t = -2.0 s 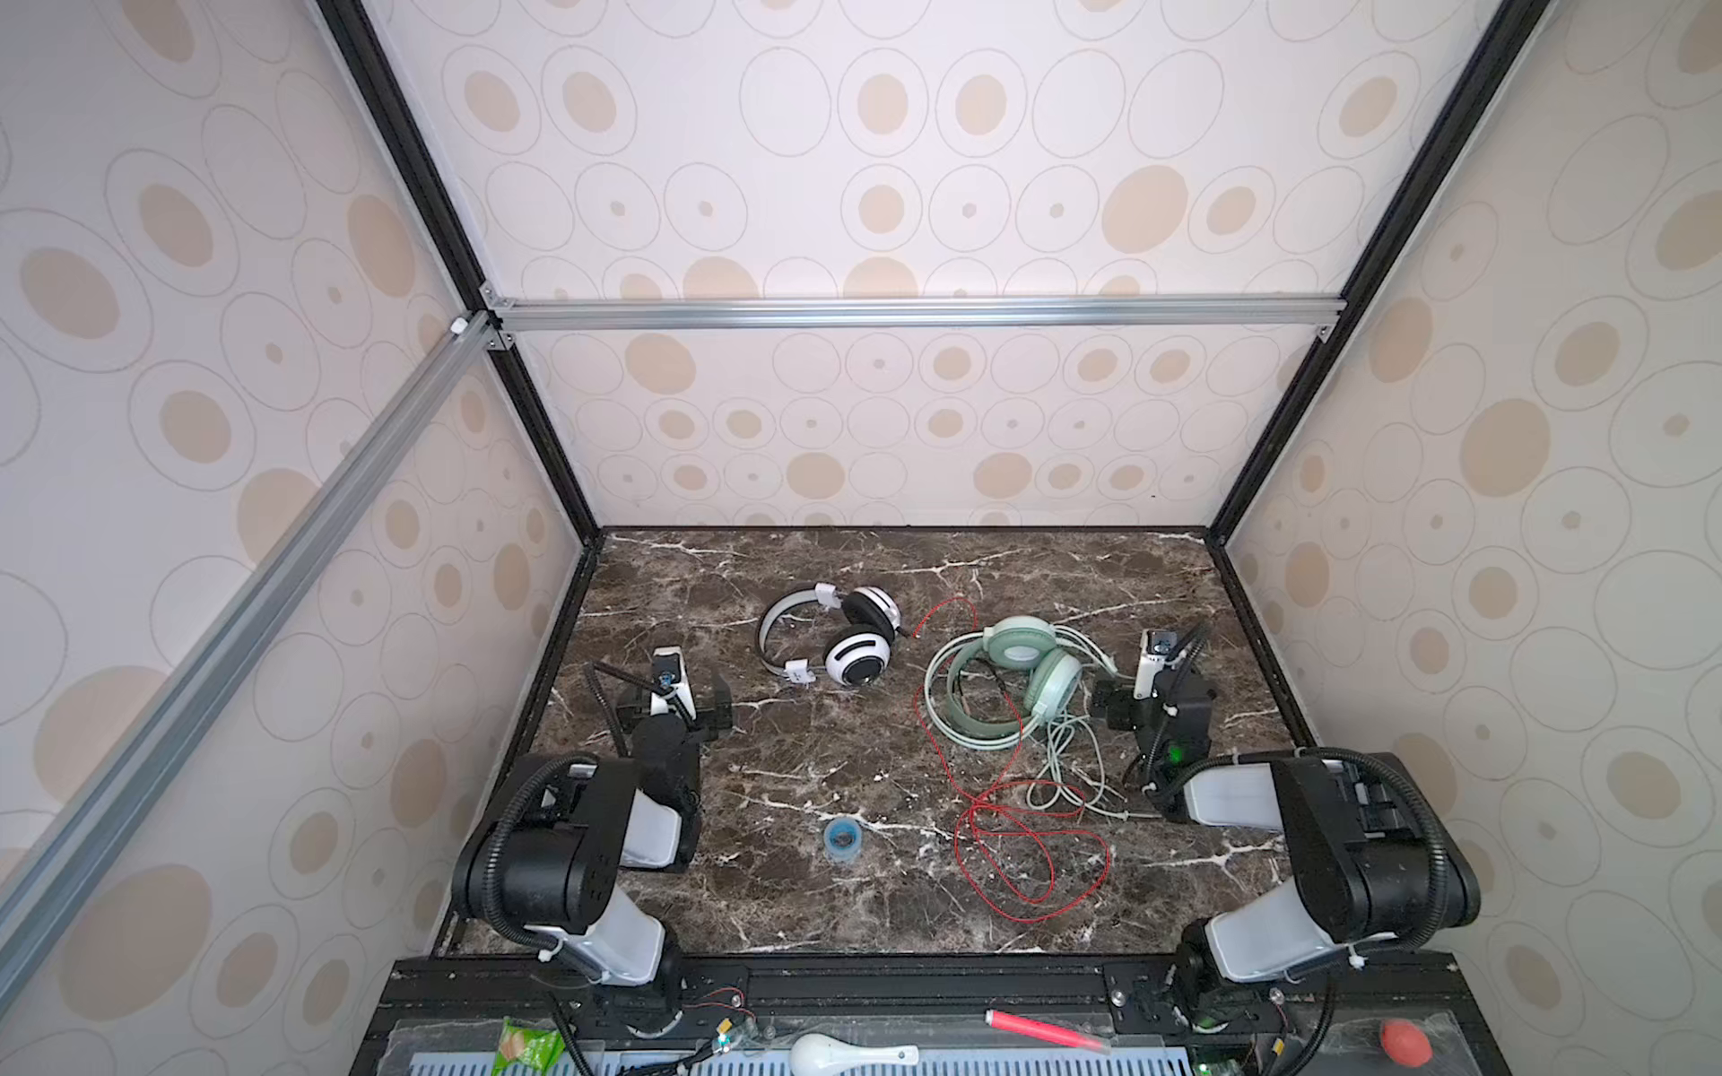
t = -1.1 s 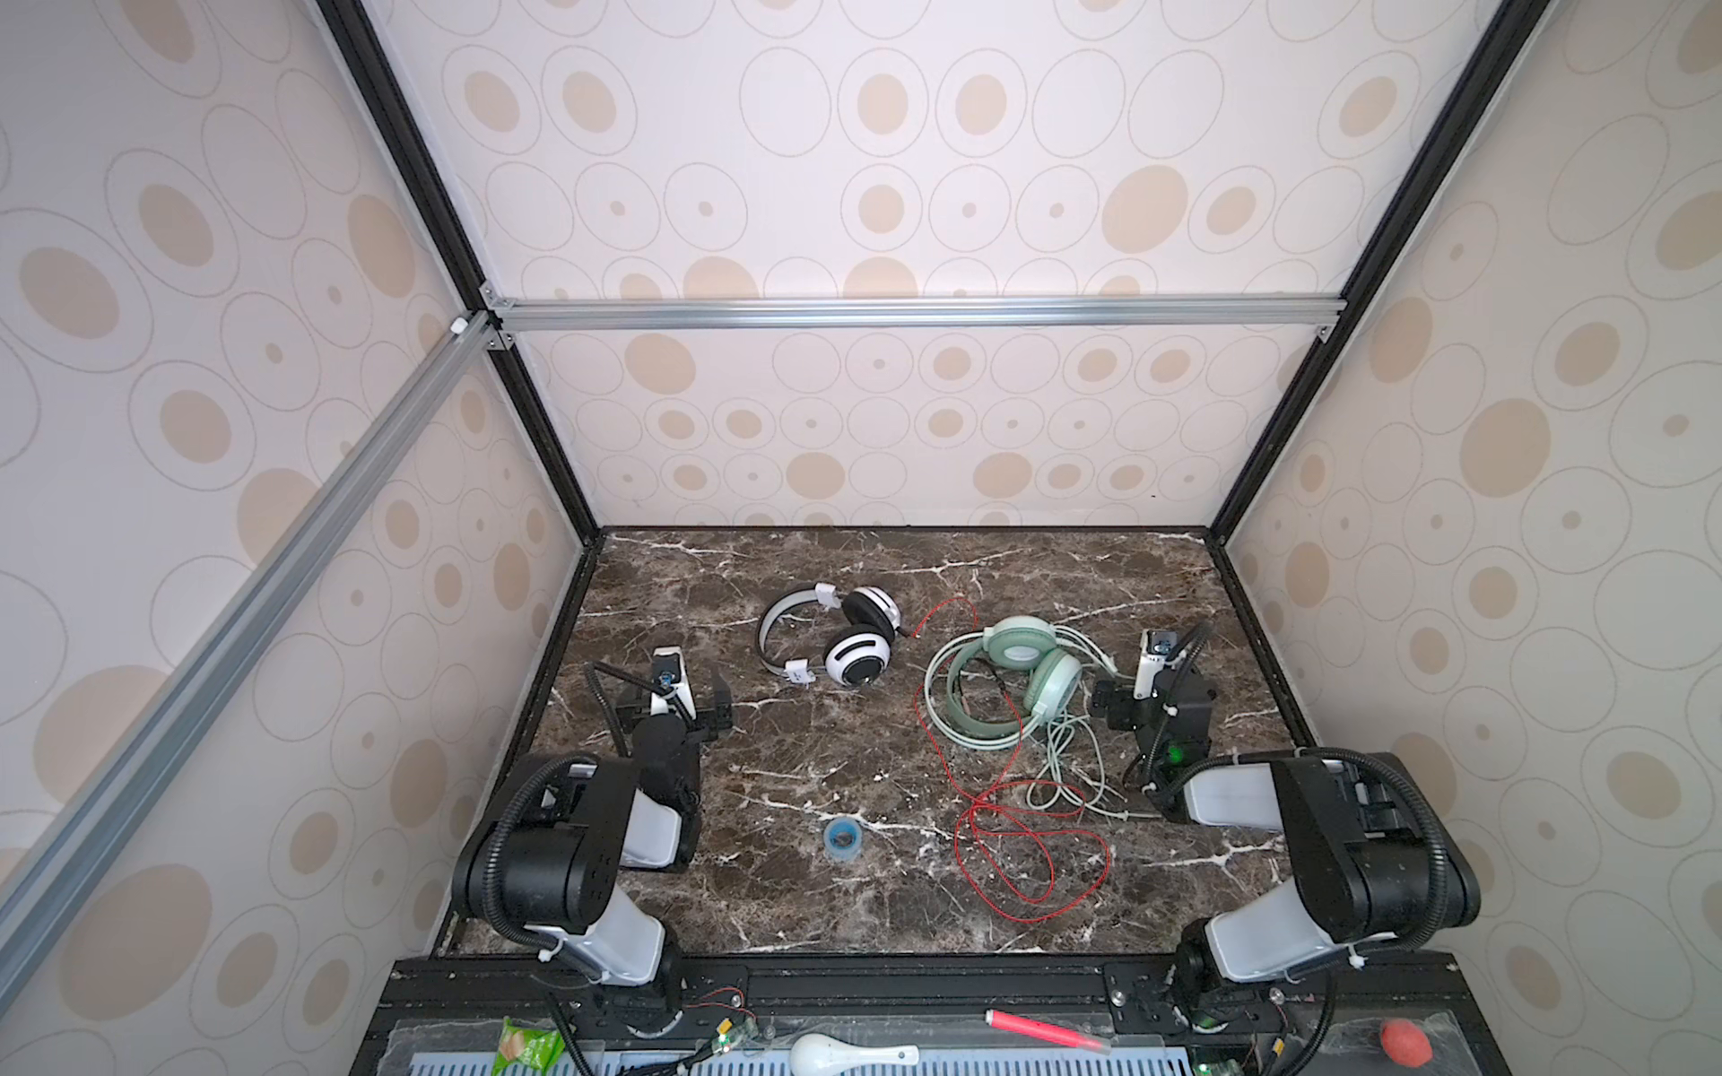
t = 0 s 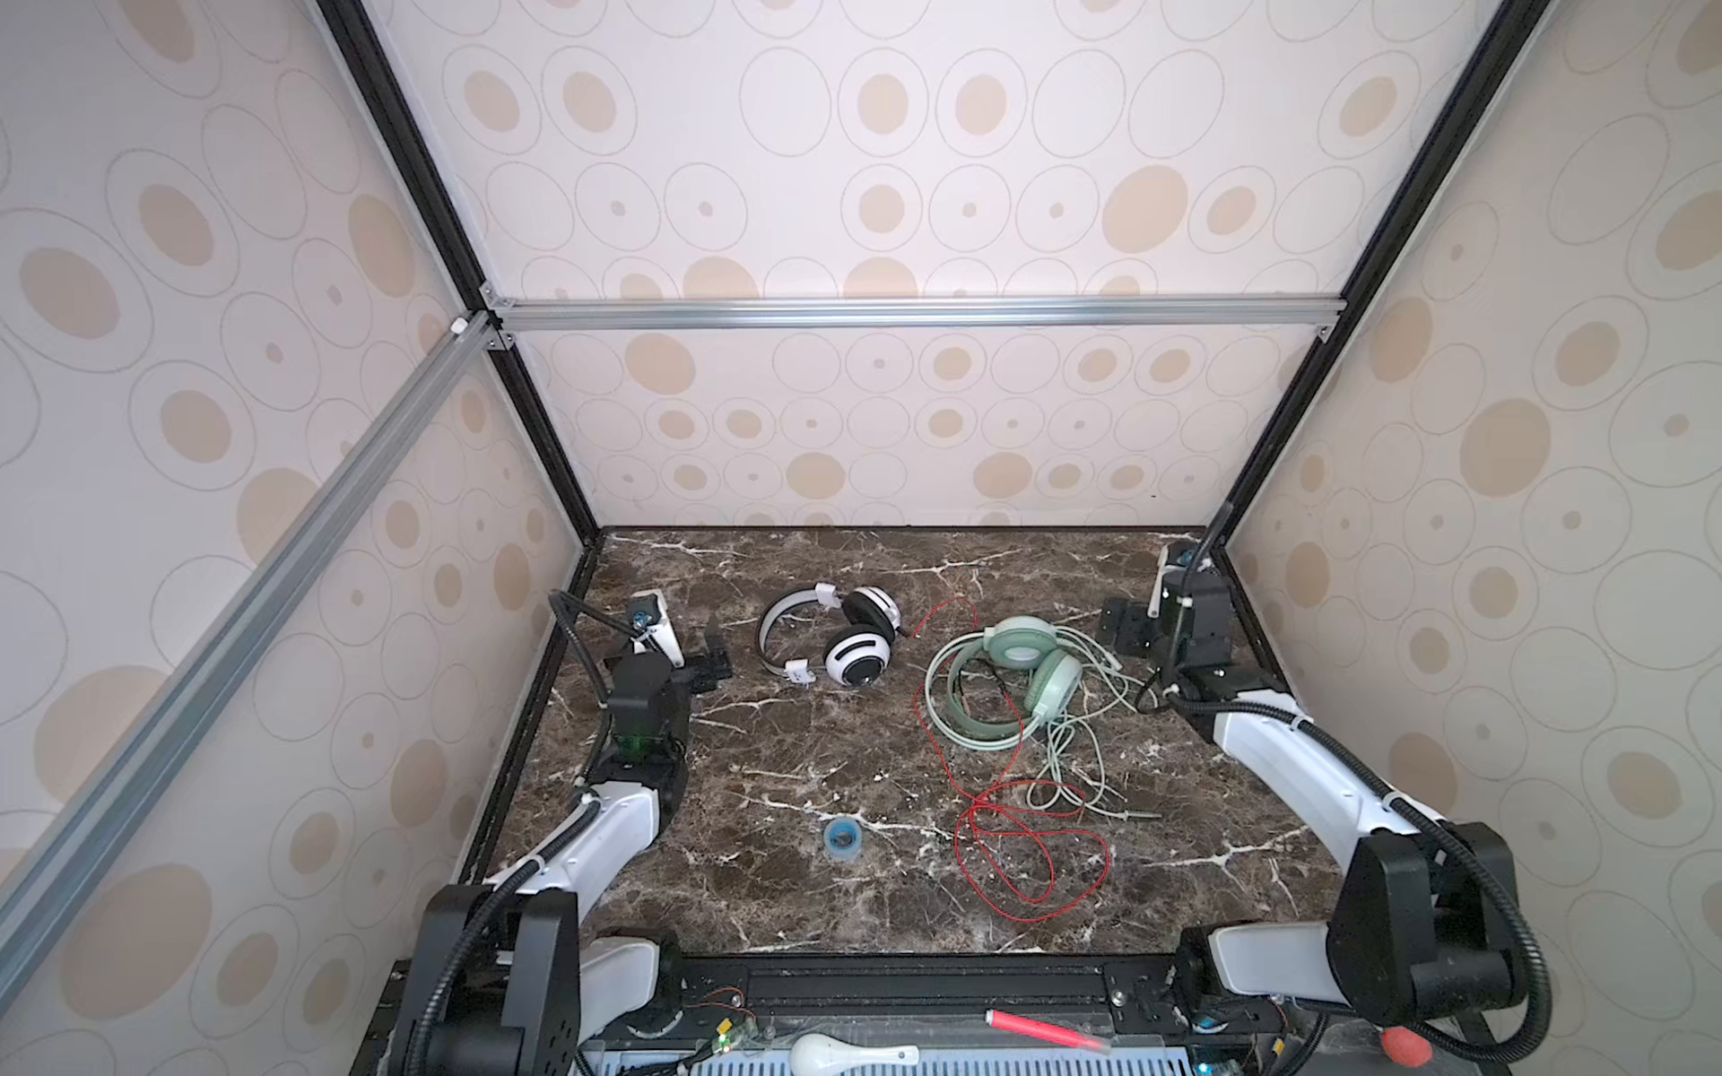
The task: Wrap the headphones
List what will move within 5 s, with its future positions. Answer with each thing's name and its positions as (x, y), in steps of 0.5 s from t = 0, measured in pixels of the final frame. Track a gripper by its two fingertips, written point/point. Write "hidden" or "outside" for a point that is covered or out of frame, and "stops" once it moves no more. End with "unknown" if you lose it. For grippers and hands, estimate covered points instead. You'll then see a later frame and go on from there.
white and black headphones: (834, 635) (834, 635) (834, 635) (834, 635) (834, 624) (834, 611) (835, 598) (837, 587) (840, 576) (843, 562) (846, 533)
robot's left gripper: (645, 629)/(712, 615) (720, 619)/(774, 595) (744, 624)/(794, 607) (764, 630)/(790, 623) (771, 627)/(775, 626) (769, 605)/(770, 605) (752, 555)/(753, 555) (722, 521)/(724, 521) (731, 533)/(732, 533) (738, 530)/(740, 530) (731, 491)/(733, 491)
robot's right gripper: (1109, 603)/(1178, 613) (1045, 618)/(1112, 627) (1011, 622)/(1077, 617) (997, 616)/(1059, 607) (1000, 615)/(1056, 607) (1001, 608)/(1049, 597) (970, 622)/(1009, 594) (954, 632)/(984, 593) (954, 632)/(984, 587) (944, 632)/(972, 596) (942, 609)/(967, 582)

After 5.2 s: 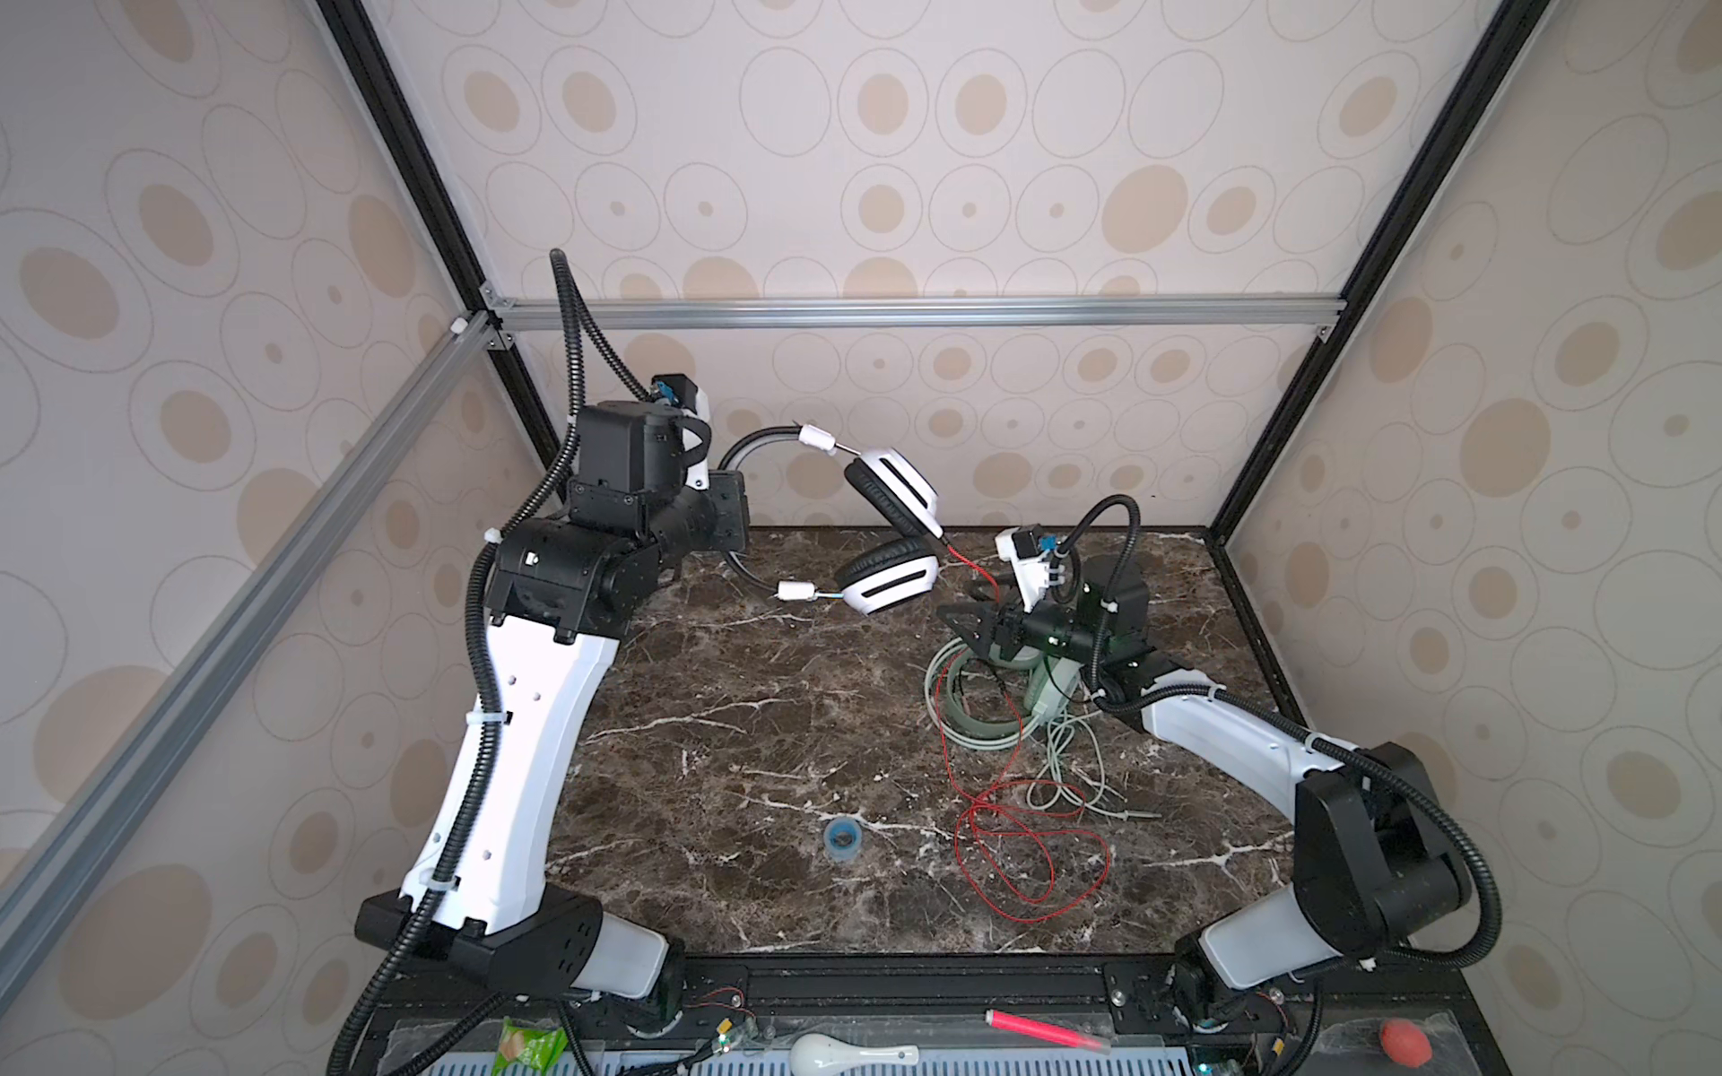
white and black headphones: (848, 522) (850, 514) (837, 502) (818, 502) (803, 565) (821, 616) (845, 664) (865, 703) (870, 703) (877, 693) (888, 676)
robot's left gripper: (732, 492)/(734, 492) (734, 488)/(735, 488) (734, 479)/(736, 479) (700, 494)/(702, 493) (694, 558)/(695, 558) (725, 599)/(727, 599) (761, 640)/(763, 640) (781, 641)/(783, 642) (785, 642)/(787, 642) (785, 641)/(787, 641) (797, 613)/(798, 614)
robot's right gripper: (940, 610)/(964, 588) (942, 616)/(960, 605) (943, 622)/(957, 616) (968, 635)/(968, 635) (979, 643)/(979, 643) (920, 596)/(920, 596) (893, 598)/(903, 580) (899, 600)/(927, 558) (900, 603)/(940, 549) (919, 602)/(969, 549) (922, 615)/(971, 569)

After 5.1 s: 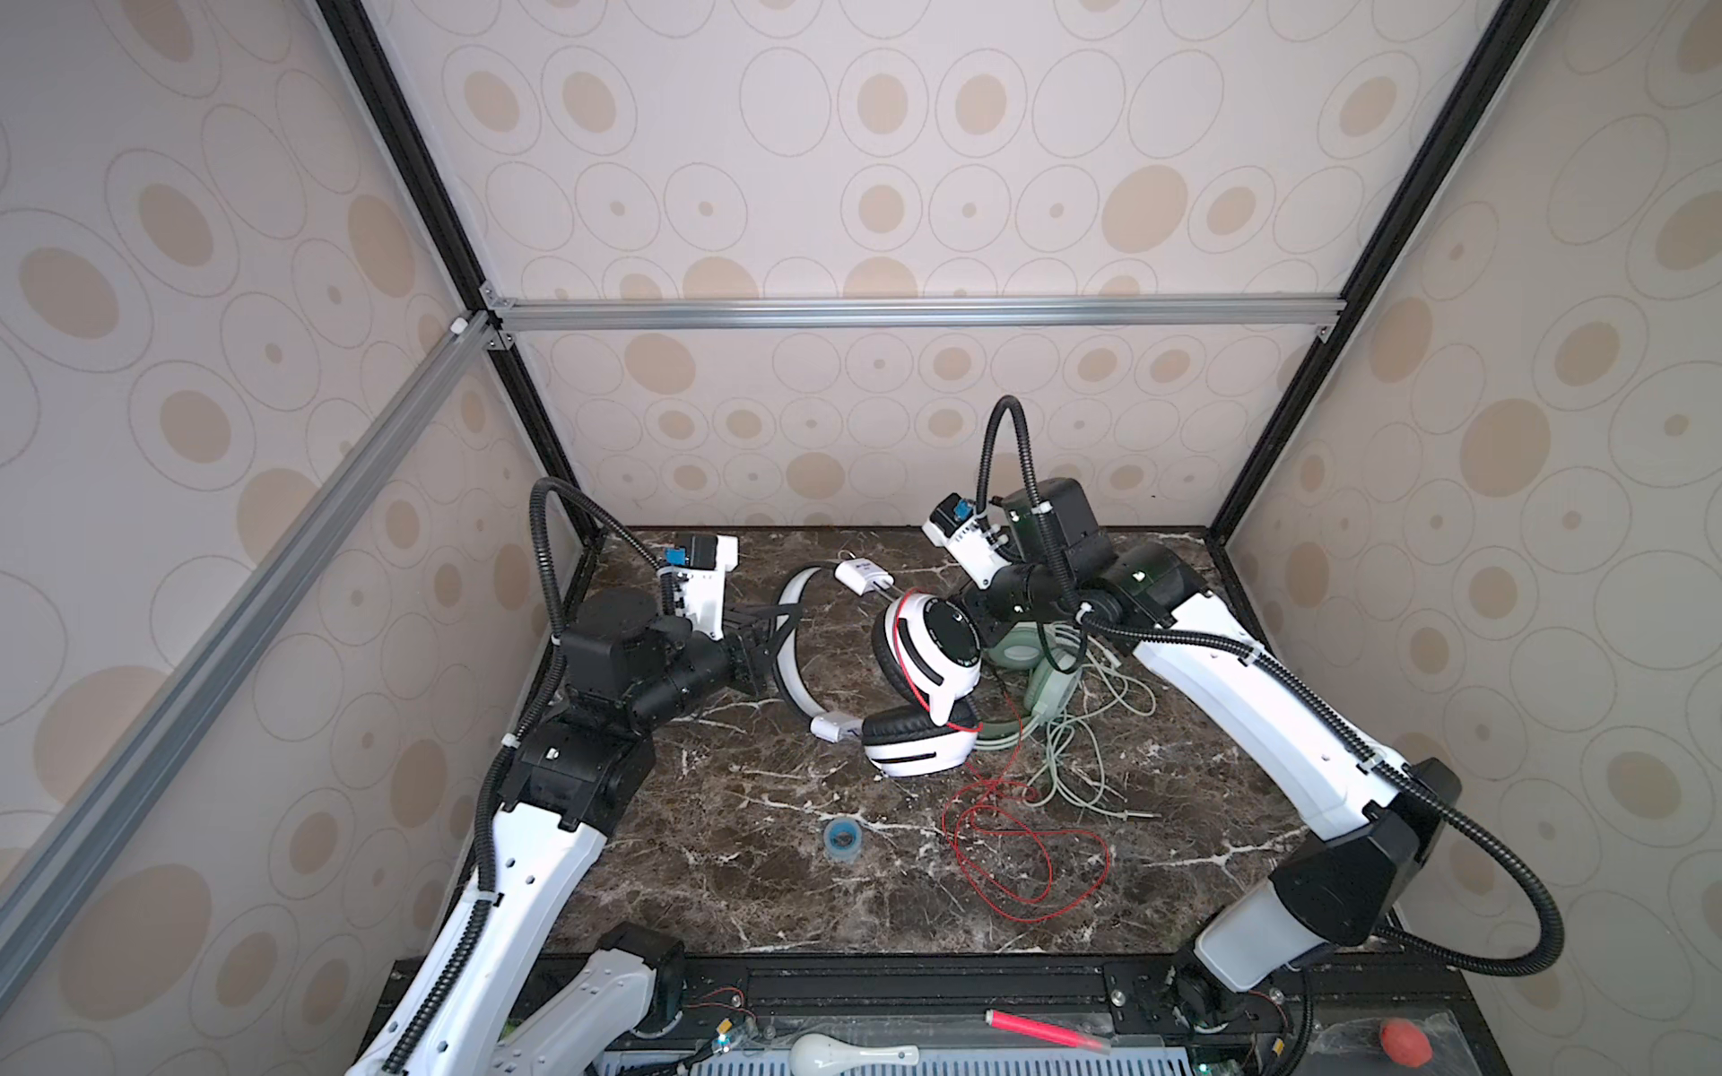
white and black headphones: (891, 672) (901, 621) (893, 578) (882, 545) (869, 519) (832, 497) (810, 529) (833, 613) (848, 667) (863, 700) (873, 712)
red headphone cable: (1006, 818) (1006, 804) (1006, 796) (1004, 790) (1002, 782) (990, 778) (983, 788) (1001, 815) stops
robot's left gripper: (800, 610)/(802, 610) (805, 556)/(806, 557) (791, 534)/(792, 534) (778, 511)/(780, 511) (763, 503)/(764, 502) (714, 505)/(716, 504) (703, 541)/(705, 540) (733, 602)/(735, 601) (748, 629)/(750, 629) (778, 643)/(780, 644) (793, 657)/(795, 657)
robot's right gripper: (919, 622)/(967, 576) (900, 658)/(940, 620) (887, 657)/(914, 635) (878, 670)/(901, 655) (883, 667)/(887, 665) (895, 685)/(895, 685) (897, 726)/(897, 726) (894, 689)/(894, 689) (899, 658)/(901, 655) (908, 638)/(911, 632) (911, 639)/(916, 630)

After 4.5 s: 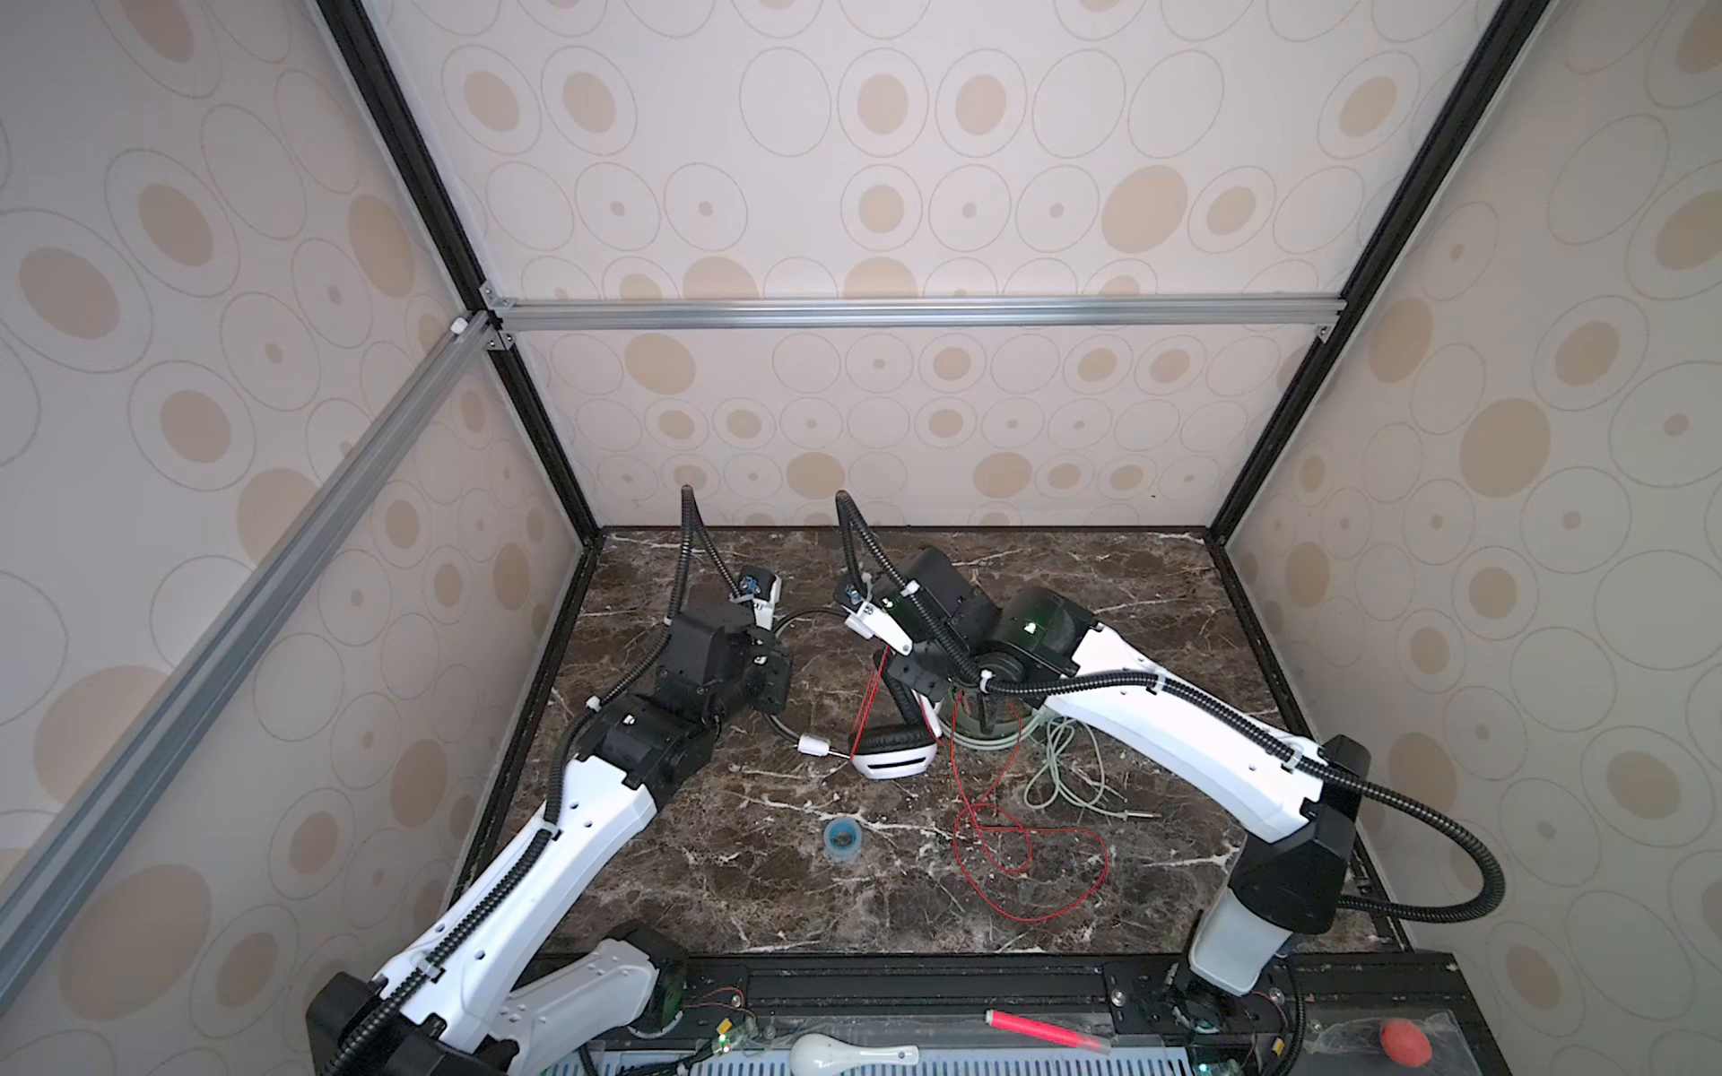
white and black headphones: (864, 702) (873, 713) (883, 721) (897, 682) (909, 641) (915, 598) (922, 585) (930, 579) (931, 565) (925, 545) (904, 509)
red headphone cable: (995, 818) (991, 815) (987, 811) (986, 795) (986, 777) (987, 758) (987, 751) (990, 748) (989, 742) (985, 733) (977, 719)
robot's left gripper: (779, 644)/(781, 645) (793, 657)/(795, 657) (795, 658)/(797, 658) (797, 627)/(799, 627) (810, 593)/(812, 593) (811, 547)/(812, 547) (818, 539)/(820, 539) (824, 535)/(826, 535) (827, 531)/(829, 531) (820, 511)/(822, 511) (790, 498)/(792, 497)
robot's right gripper: (909, 637)/(912, 631) (912, 640)/(917, 631) (927, 633)/(943, 616) (972, 640)/(1019, 606) (1005, 661)/(1052, 627) (989, 687)/(1028, 660) (955, 691)/(986, 671) (932, 688)/(960, 670) (926, 673)/(942, 662) (927, 680)/(927, 679) (939, 721)/(939, 721)

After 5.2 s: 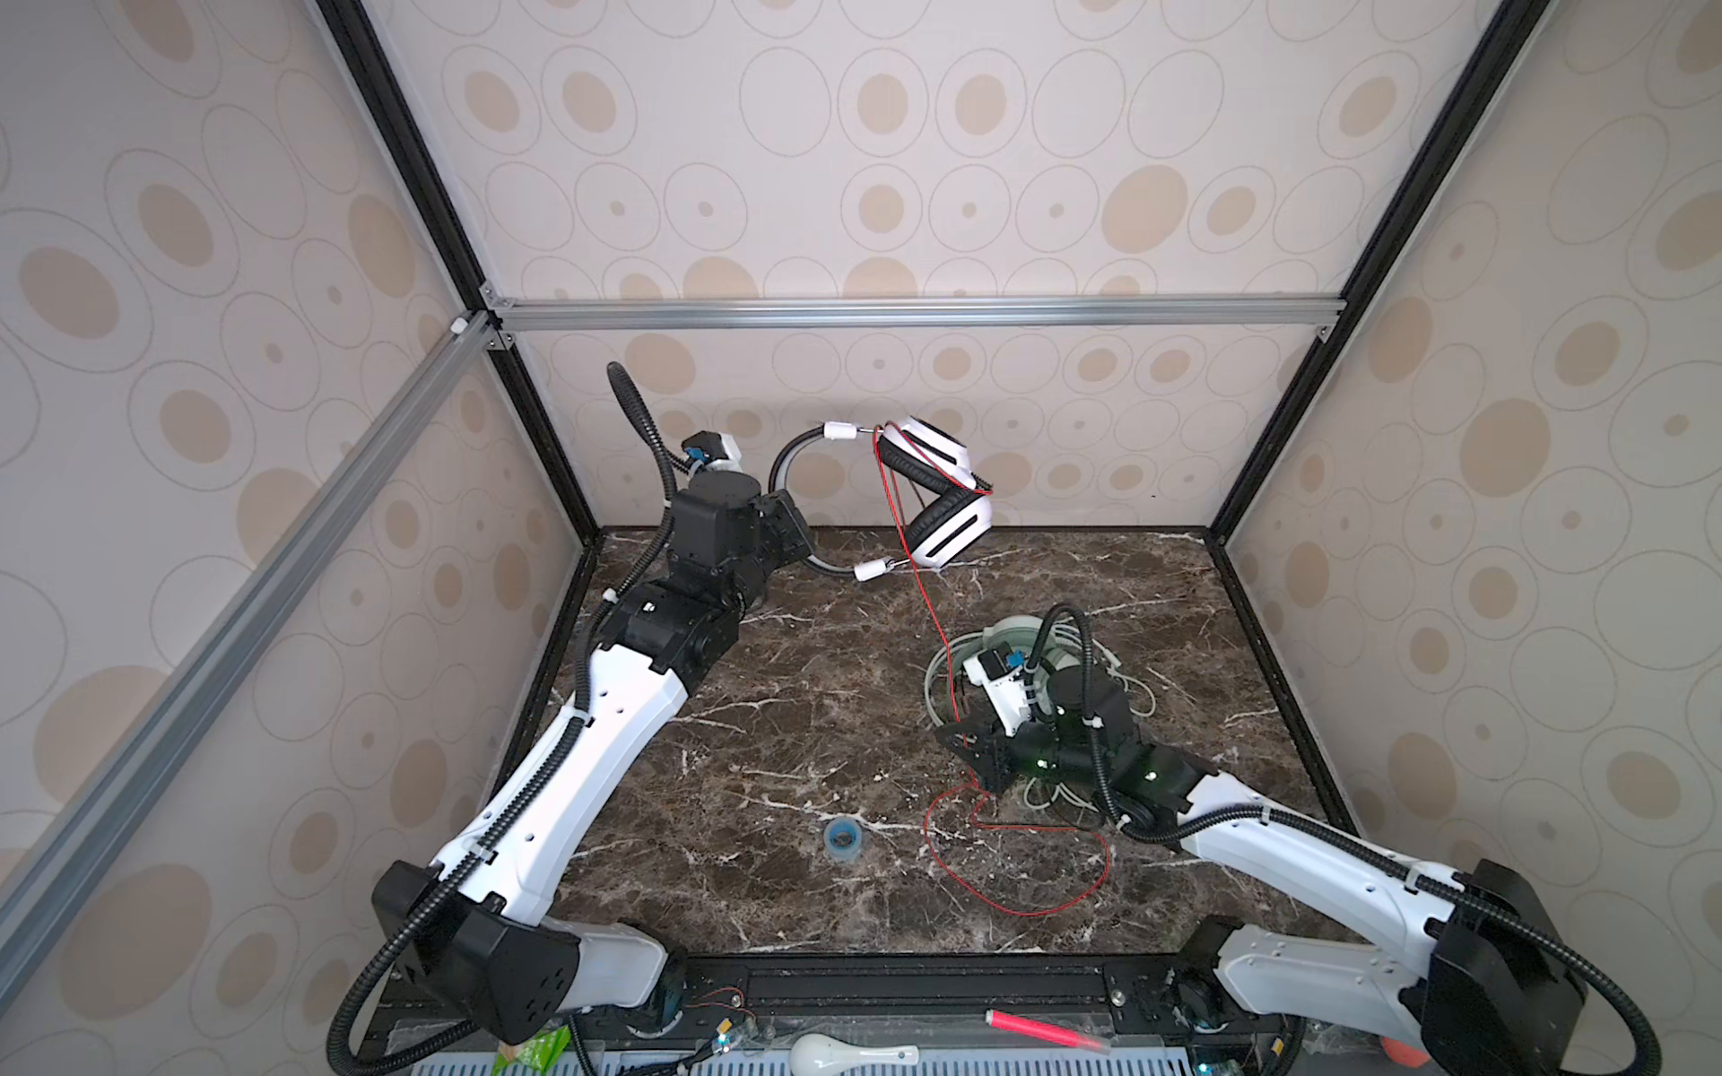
white and black headphones: (896, 495) (877, 502) (867, 546) (858, 597) (865, 660) (880, 698) (902, 704) (915, 686) (922, 653) (912, 649) (901, 644)
red headphone cable: (974, 713) (965, 718) (966, 743) (969, 770) (973, 773) (971, 768) (972, 760) (974, 746) (968, 723) stops
robot's left gripper: (785, 500)/(787, 499) (766, 504)/(768, 503) (765, 513)/(767, 512) (773, 557)/(775, 558) (791, 605)/(793, 605) (810, 635)/(812, 635) (823, 640)/(825, 640) (830, 617)/(831, 617) (831, 576)/(833, 576) (807, 572)/(809, 573) (801, 569)/(802, 570)
robot's right gripper: (939, 734)/(939, 734) (931, 774)/(931, 774) (934, 755)/(934, 755) (918, 731)/(919, 731) (936, 664)/(936, 663) (957, 627)/(957, 627) (970, 608)/(970, 607) (969, 595)/(972, 592) (973, 586)/(977, 581) (983, 571)/(988, 567) (1000, 575)/(1005, 569)

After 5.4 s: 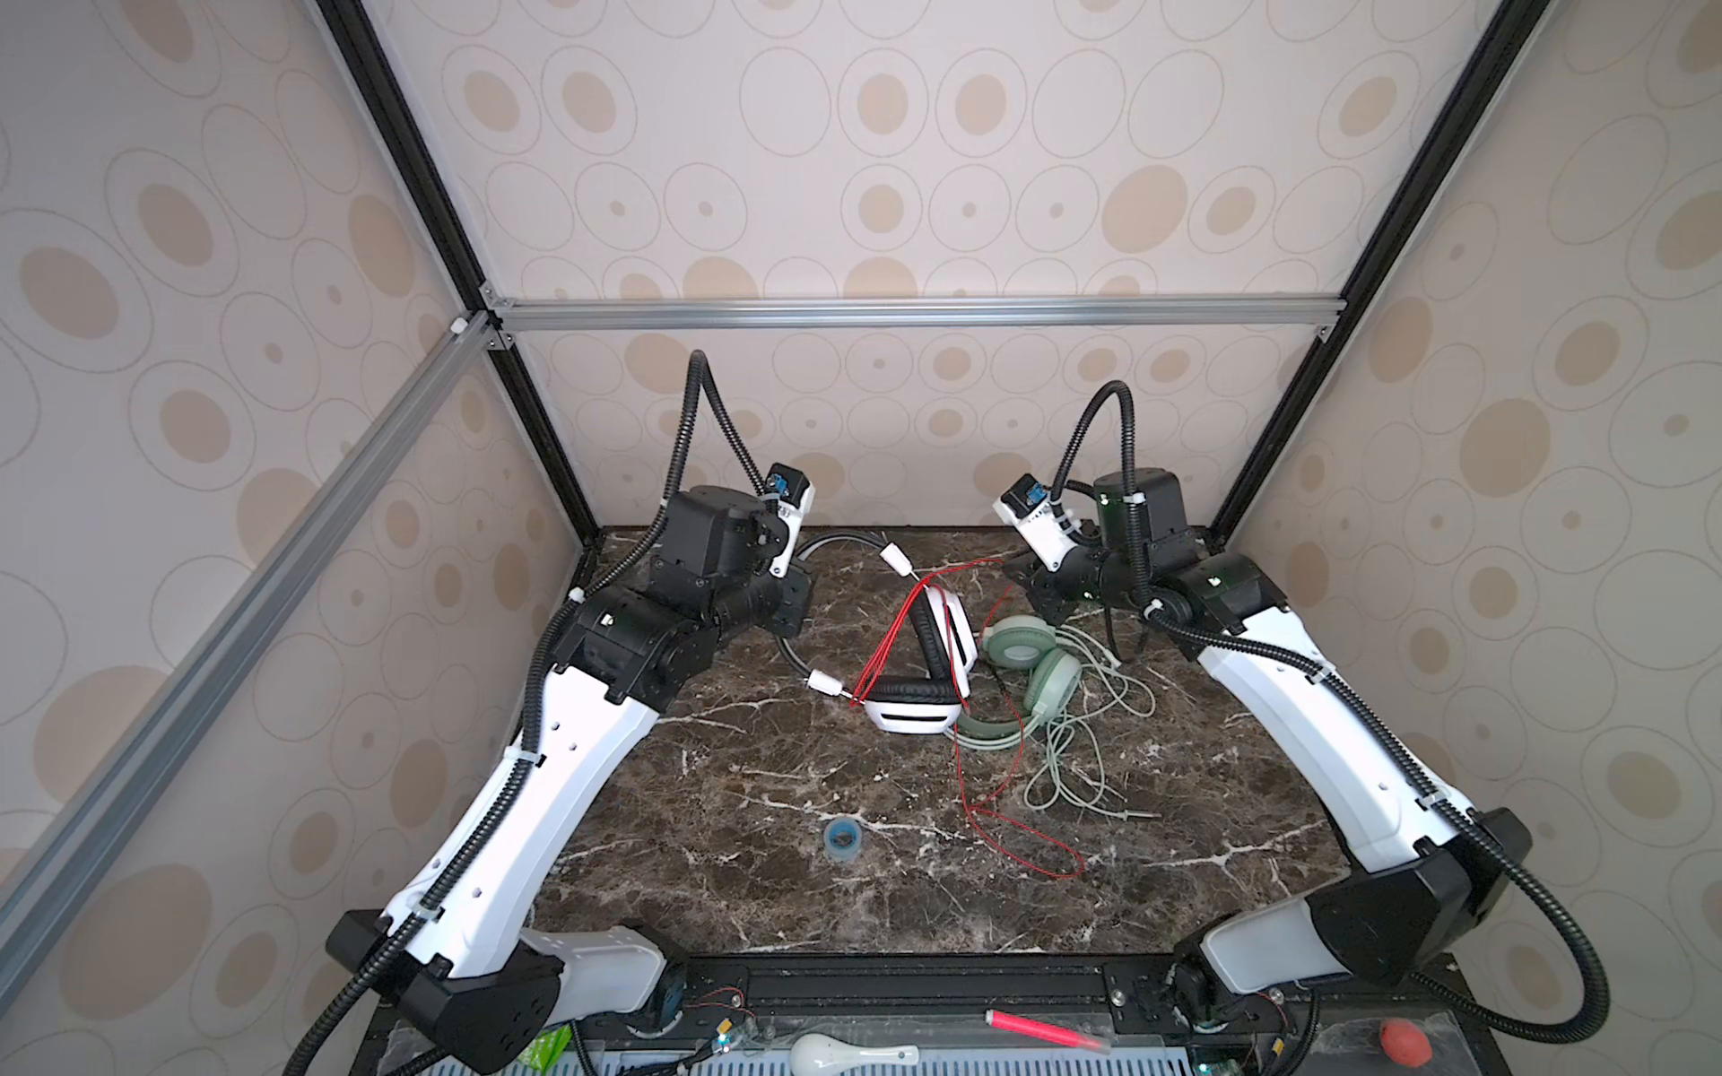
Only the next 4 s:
white and black headphones: (893, 640) (911, 625) (918, 604) (924, 582) (936, 565) (936, 551) (933, 527) (931, 505) (933, 494)
red headphone cable: (958, 713) (956, 695) (957, 690) (964, 689) (969, 678) (962, 660) (957, 642) (949, 611) (946, 591)
robot's left gripper: (804, 566)/(806, 567) (821, 544)/(823, 545) (828, 521)/(830, 522) (828, 495)/(830, 496) (836, 483)/(838, 484) (836, 469)/(839, 470) (830, 453)/(832, 454) (811, 434)/(813, 434) (817, 430)/(819, 431)
robot's right gripper: (1005, 567)/(1011, 561) (986, 571)/(994, 562) (971, 583)/(982, 572) (981, 576)/(993, 566) (973, 573)/(989, 558) (964, 584)/(988, 560) (967, 608)/(991, 583) (975, 640)/(1002, 607) (946, 614)/(973, 584)

